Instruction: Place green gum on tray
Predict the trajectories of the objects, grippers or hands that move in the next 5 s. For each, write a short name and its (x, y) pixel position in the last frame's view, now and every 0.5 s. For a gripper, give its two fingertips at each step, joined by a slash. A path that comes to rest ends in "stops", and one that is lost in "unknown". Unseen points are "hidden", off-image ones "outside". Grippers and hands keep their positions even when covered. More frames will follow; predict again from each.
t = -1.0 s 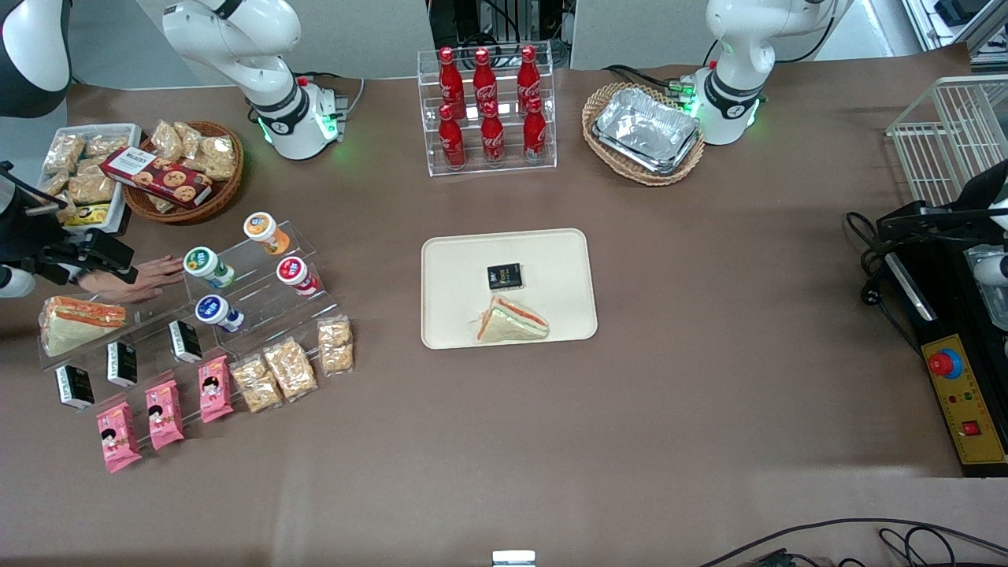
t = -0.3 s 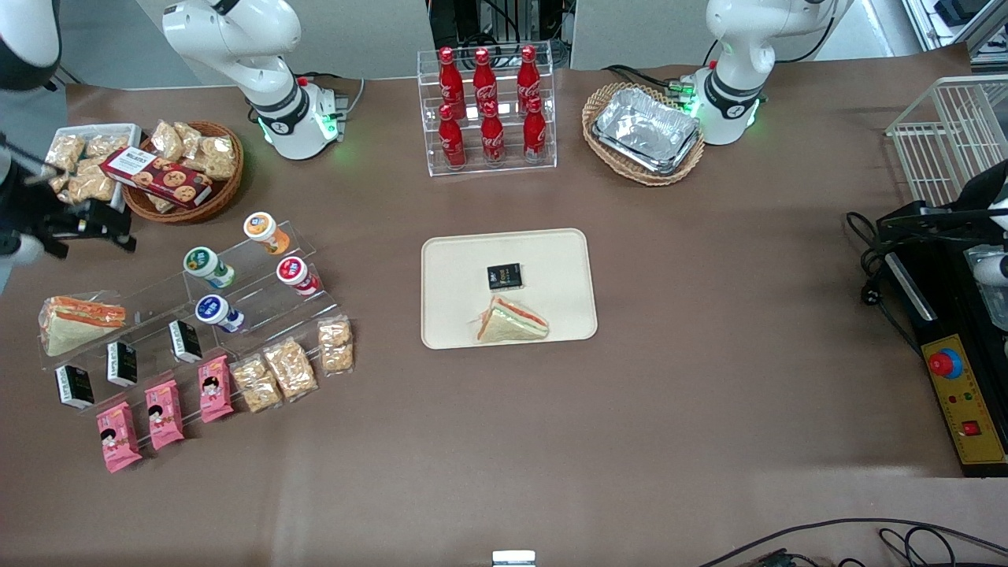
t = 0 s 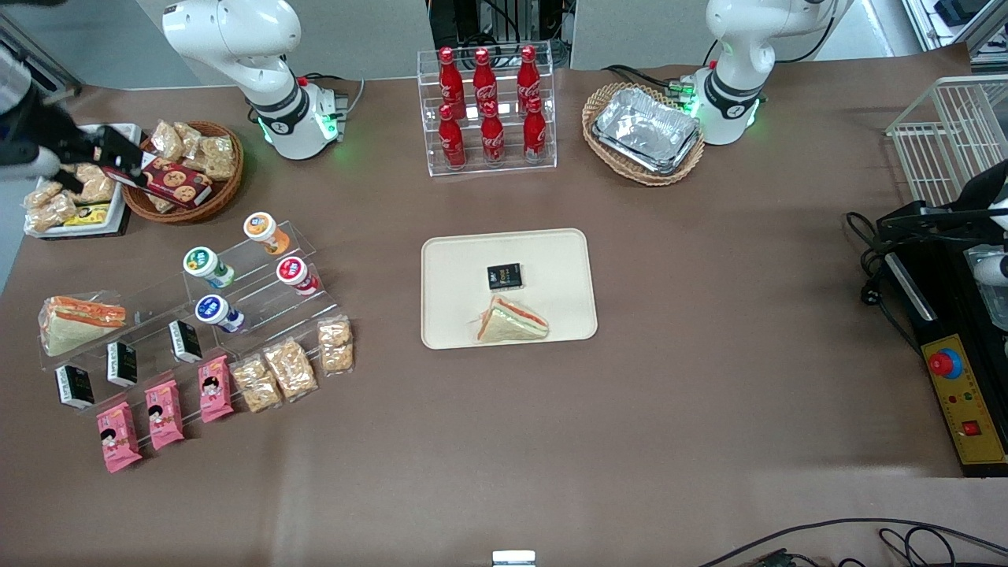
green gum bottle: (208, 266) (208, 266) (208, 266) (208, 266) (208, 266) (203, 267) (179, 251) (206, 209) (365, 196) (434, 228) (446, 251)
gripper: (85, 192)/(143, 185) (105, 189)/(158, 183) (160, 234)/(206, 229) (180, 254)/(222, 251) (185, 259)/(224, 256) (194, 266)/(221, 264) (158, 253)/(186, 250) (171, 190)/(206, 187) (345, 182)/(378, 184) (423, 218)/(449, 221) (436, 244)/(460, 248)

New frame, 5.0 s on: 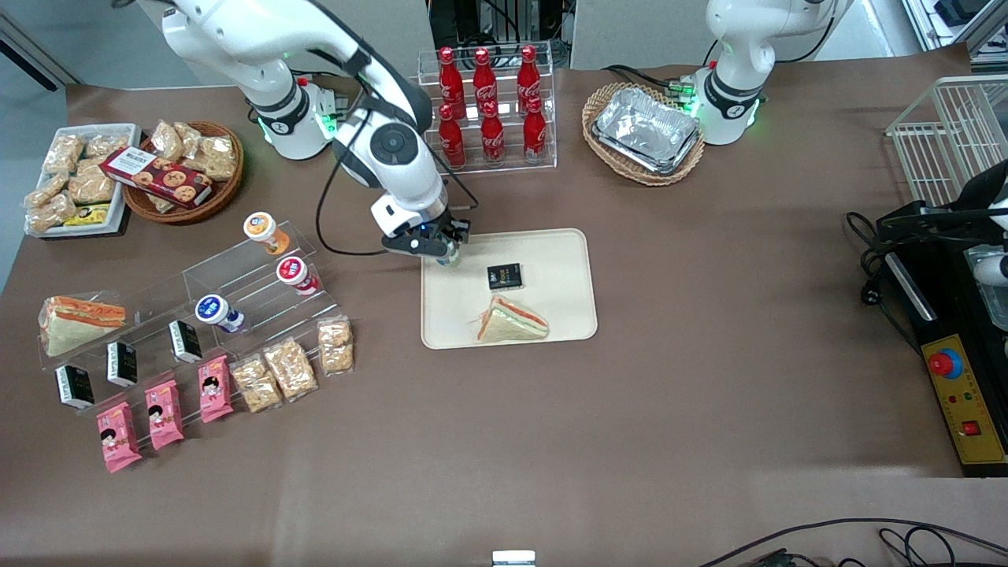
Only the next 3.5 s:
gripper: (435, 242)/(459, 246) (439, 251)/(463, 255) (428, 253)/(466, 260) (371, 233)/(417, 240) (270, 247)/(321, 252) (104, 230)/(158, 229) (77, 219)/(136, 219) (59, 208)/(119, 210)

